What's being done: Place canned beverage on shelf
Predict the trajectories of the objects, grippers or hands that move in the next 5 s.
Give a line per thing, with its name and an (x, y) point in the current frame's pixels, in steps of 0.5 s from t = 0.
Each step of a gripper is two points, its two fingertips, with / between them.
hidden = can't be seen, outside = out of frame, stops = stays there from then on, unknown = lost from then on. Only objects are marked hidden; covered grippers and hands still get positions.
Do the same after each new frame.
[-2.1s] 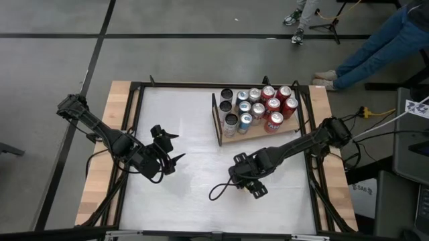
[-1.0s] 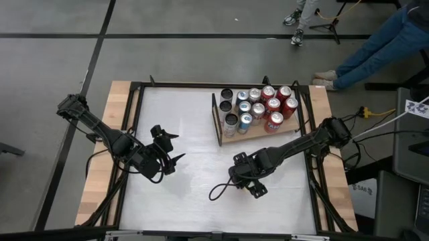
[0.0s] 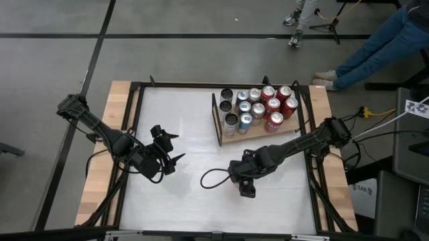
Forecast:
red soda can: hidden hidden hidden hidden hidden hidden hidden (269, 155) (268, 144) (278, 141) (288, 137)
robot's right gripper: (242, 187)/(243, 169) (240, 184)/(243, 166) (240, 186)/(243, 168) (239, 186)/(242, 168) (240, 185)/(242, 169) (242, 185)/(242, 172) (259, 175)/(258, 162) (272, 164)/(274, 151) (267, 146)/(269, 134) (278, 146)/(279, 134) (289, 141)/(291, 129)

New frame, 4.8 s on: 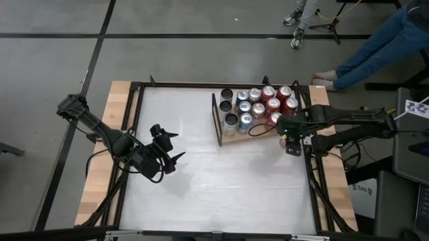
red soda can: (286, 140) (290, 132) (290, 123) stops
robot's right gripper: (286, 145)/(288, 132) (290, 136)/(293, 124) (290, 127)/(292, 116) (289, 123)/(292, 112) (289, 127)/(290, 116) (288, 126)/(290, 113) (288, 126)/(291, 112) (289, 125)/(291, 112) (289, 125)/(291, 112) (289, 125)/(291, 111) (288, 119)/(291, 105)

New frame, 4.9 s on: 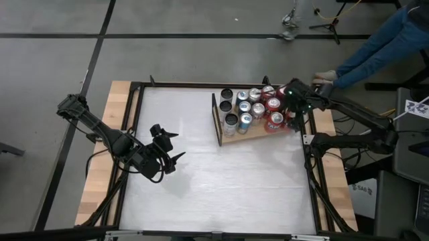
robot's left gripper: (179, 135)/(185, 152) (179, 135)/(185, 152) (179, 134)/(186, 150) (190, 130)/(194, 144) (169, 111)/(170, 114) (159, 114)/(159, 114) (153, 116)/(153, 116) (156, 122)/(156, 122) (160, 125)/(160, 125) (166, 130)/(166, 130) (167, 126)/(167, 126)
robot's right gripper: (287, 120)/(290, 106) (290, 124)/(293, 110) (292, 126)/(296, 114) (284, 115)/(277, 100) (284, 100)/(282, 92) (293, 110)/(293, 109) (279, 120)/(279, 120) (275, 133)/(275, 133) (286, 131)/(286, 131) (284, 134)/(284, 134) (279, 136)/(279, 136)

